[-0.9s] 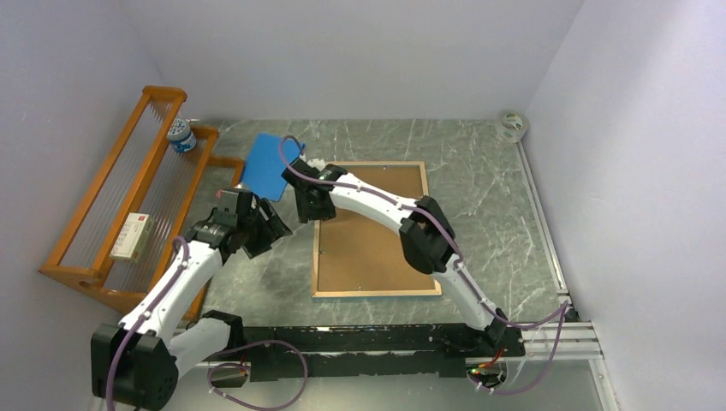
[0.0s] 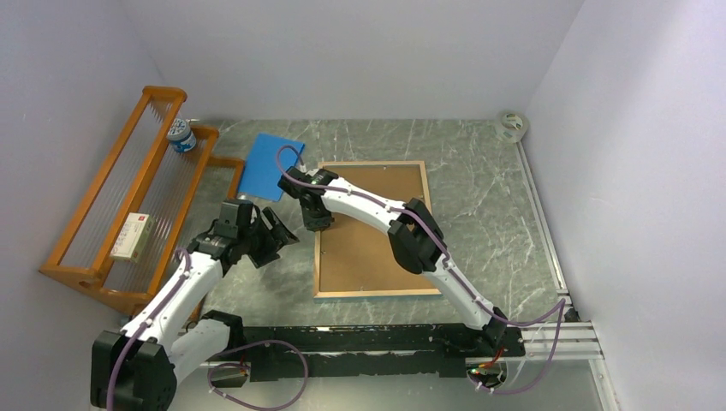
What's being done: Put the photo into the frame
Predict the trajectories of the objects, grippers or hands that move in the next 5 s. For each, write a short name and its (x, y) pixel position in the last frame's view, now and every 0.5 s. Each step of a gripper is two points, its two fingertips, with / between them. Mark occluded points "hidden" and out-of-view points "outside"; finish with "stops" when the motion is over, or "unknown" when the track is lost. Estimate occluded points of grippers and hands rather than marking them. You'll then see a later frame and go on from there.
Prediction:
blue picture frame with brown backing: (374, 227) (374, 220) (373, 215) (373, 215) (362, 198) (349, 179) (352, 181) (358, 189) (364, 197) (372, 205) (397, 203)
robot's left gripper: (279, 255)/(297, 239) (304, 250)/(318, 237) (321, 241)/(327, 235) (325, 241)/(328, 238) (316, 211)/(320, 209) (304, 165)/(309, 166) (326, 169)/(332, 172) (341, 177)/(346, 181) (347, 180)/(351, 185) (371, 182)/(382, 200) (365, 168)/(385, 181)
robot's right gripper: (319, 229)/(322, 229) (318, 213)/(322, 213) (319, 201)/(323, 202) (318, 199)/(328, 200) (351, 156)/(376, 165) (360, 146)/(389, 161) (362, 113)/(386, 136) (374, 126)/(397, 148) (381, 137)/(400, 157) (398, 154)/(409, 166) (431, 179)/(437, 186)

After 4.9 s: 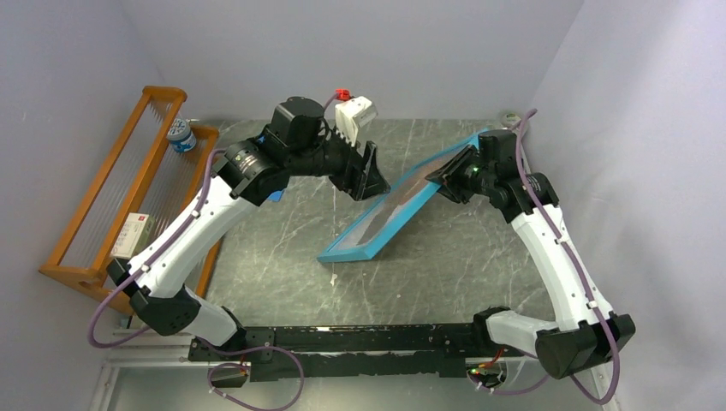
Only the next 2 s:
blue picture frame with brown backing: (398, 202) (385, 212) (377, 222) (377, 219) (378, 213)
robot's left gripper: (370, 171)/(389, 186) (318, 165)/(338, 163) (306, 193)/(327, 186) (305, 204)/(326, 196) (313, 205)/(330, 196)
robot's right gripper: (428, 177)/(434, 185) (427, 201)/(432, 206) (417, 209)/(429, 221) (418, 204)/(434, 220) (420, 184)/(436, 197)

